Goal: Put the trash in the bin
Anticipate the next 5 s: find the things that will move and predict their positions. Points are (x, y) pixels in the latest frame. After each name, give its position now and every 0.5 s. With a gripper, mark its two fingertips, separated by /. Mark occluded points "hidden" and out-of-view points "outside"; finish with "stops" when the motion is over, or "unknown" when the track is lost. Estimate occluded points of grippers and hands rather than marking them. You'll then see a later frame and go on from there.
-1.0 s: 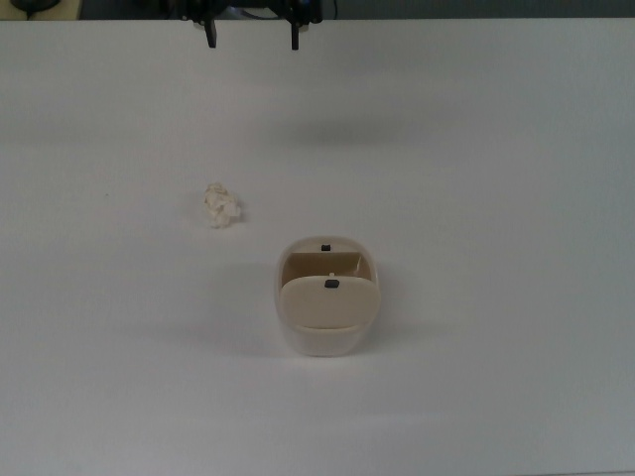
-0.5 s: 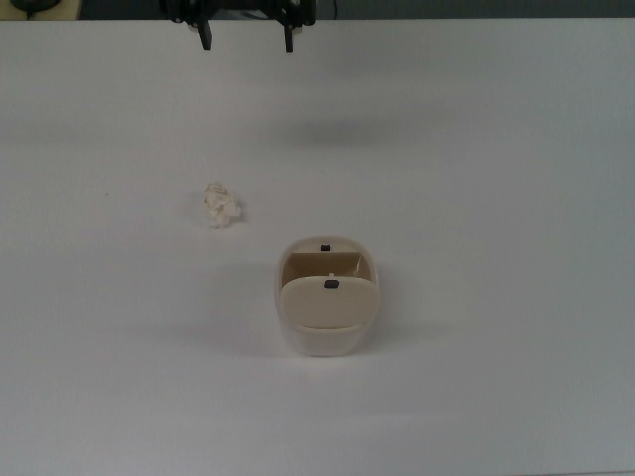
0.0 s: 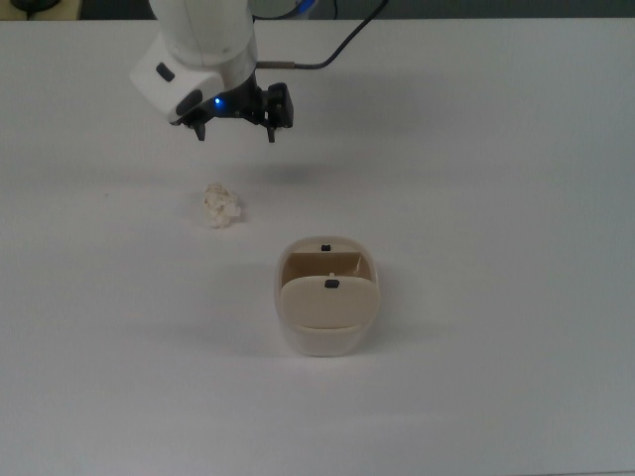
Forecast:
crumpled white paper: (222, 205) (222, 205) (215, 204) (207, 203) (205, 202) (203, 200) (250, 201) (316, 230) hidden hidden hidden
gripper: (205, 133)/(270, 135) (187, 173)/(246, 176) (177, 198)/(230, 202) (188, 206)/(224, 208) (197, 207)/(216, 208) (200, 209)/(209, 210) (225, 207)/(236, 207) (328, 254)/(341, 253) (323, 279)/(357, 275) (286, 239)/(354, 233) (234, 75)/(308, 74)

